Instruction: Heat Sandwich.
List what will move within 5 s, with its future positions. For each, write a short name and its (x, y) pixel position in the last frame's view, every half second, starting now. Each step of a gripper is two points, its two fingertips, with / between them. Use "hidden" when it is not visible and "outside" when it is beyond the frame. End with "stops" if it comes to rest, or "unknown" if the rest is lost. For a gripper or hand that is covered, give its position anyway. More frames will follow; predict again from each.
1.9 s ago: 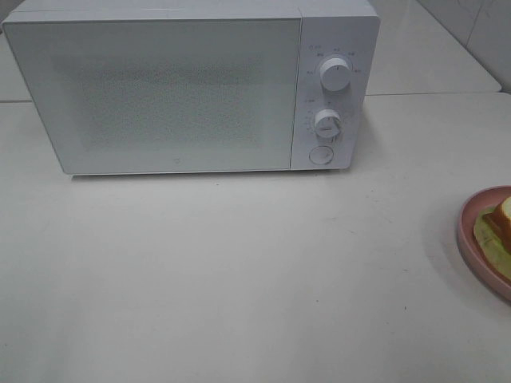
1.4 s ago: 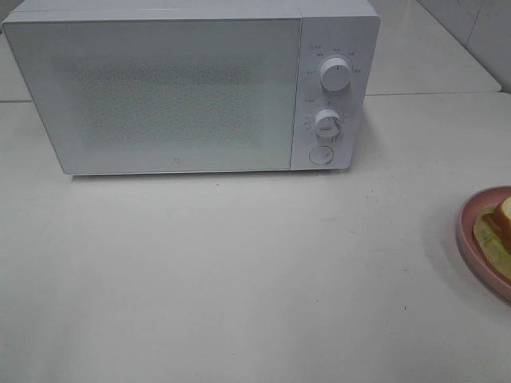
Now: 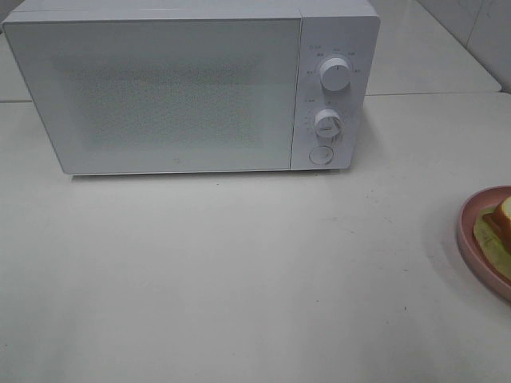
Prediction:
black robot gripper: outside (497, 77)/(501, 64) (448, 62)/(452, 49) (402, 88)/(406, 76) (374, 116)/(380, 106) (350, 142)/(357, 134) (326, 167)/(335, 162) (318, 170)/(328, 157) (340, 168)/(342, 157) (352, 174)/(349, 163) (348, 191)/(345, 179)

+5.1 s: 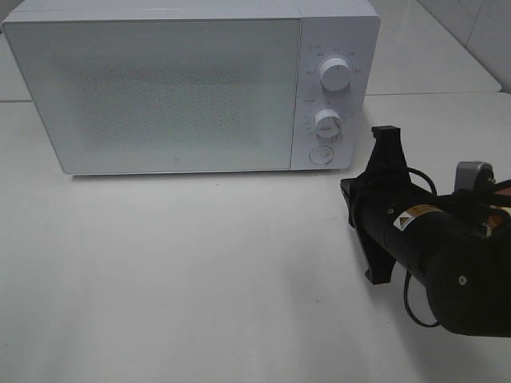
white microwave door: (165, 97) (165, 97) (165, 97) (165, 97) (165, 97) (165, 97) (152, 128) (104, 166) (93, 174) stops
black robot gripper: (347, 194)/(344, 183) (323, 188)/(323, 178) (323, 171)/(323, 162) (322, 166)/(322, 158) (321, 162)/(321, 155) (320, 158)/(320, 152) (318, 157)/(318, 151) (319, 158)/(319, 152) (320, 165)/(320, 158) (322, 175)/(321, 168) (323, 186)/(322, 178)

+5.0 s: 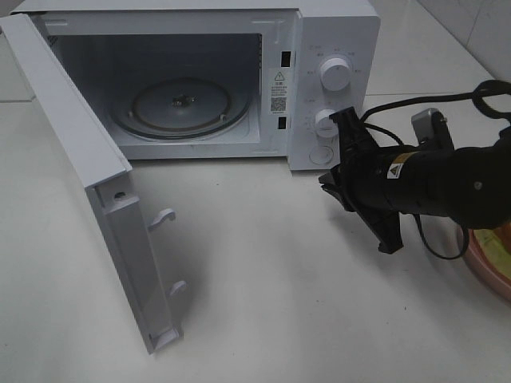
black robot gripper: (323, 186)/(322, 178) (342, 193)/(343, 184) (363, 203)/(368, 193) (394, 230)/(406, 216) (404, 246)/(427, 237) (442, 241)/(469, 227) (445, 260)/(474, 239) (439, 275)/(475, 248) (432, 290)/(476, 257) (449, 287)/(479, 262) (471, 278)/(482, 264)

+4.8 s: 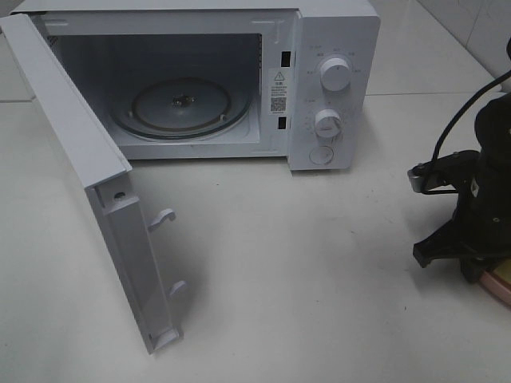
pink plate with sandwich: (505, 245) (506, 245) (508, 245) (508, 236) (508, 227) (493, 220) (475, 214) (457, 209) (430, 204) (377, 195) (337, 189)
black robot gripper: (469, 278)/(481, 263) (473, 278)/(482, 266) (477, 278)/(485, 266) (479, 272)/(487, 260) (481, 265)/(489, 253) (473, 263)/(480, 250) (462, 261)/(469, 247) (452, 260)/(457, 244) (435, 257)/(439, 241) (398, 247)/(403, 231) (376, 241)/(380, 225)

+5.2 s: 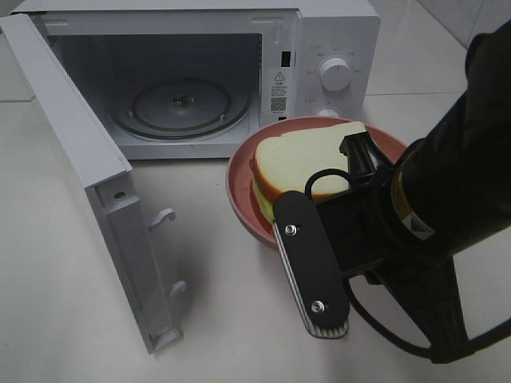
pink plate with sandwich: (321, 187) (297, 182) (289, 183) (276, 177) (262, 172) (249, 167) (223, 149) (194, 143) (176, 125) (174, 117) (172, 105)
black robot gripper: (366, 239)/(371, 223) (347, 233)/(353, 217) (341, 227)/(347, 211) (327, 220)/(333, 204) (312, 212)/(318, 197) (298, 204)/(303, 190) (267, 185)/(273, 172) (239, 176)/(244, 163) (216, 156)/(221, 143) (207, 144)/(212, 132) (199, 128)/(203, 117)

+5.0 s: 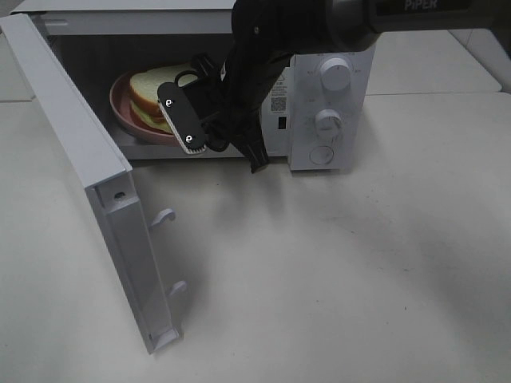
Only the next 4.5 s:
pink plate with sandwich: (172, 105) (176, 94) (178, 97) (181, 100) stops
black robot gripper: (199, 128)/(203, 117) (195, 118)/(198, 107) (193, 122)/(196, 110) (193, 127)/(196, 111) (199, 138)/(203, 110) (219, 155)/(221, 119) (248, 175)/(248, 135) (283, 207)/(286, 162) (325, 238)/(340, 190) (384, 268)/(407, 227)

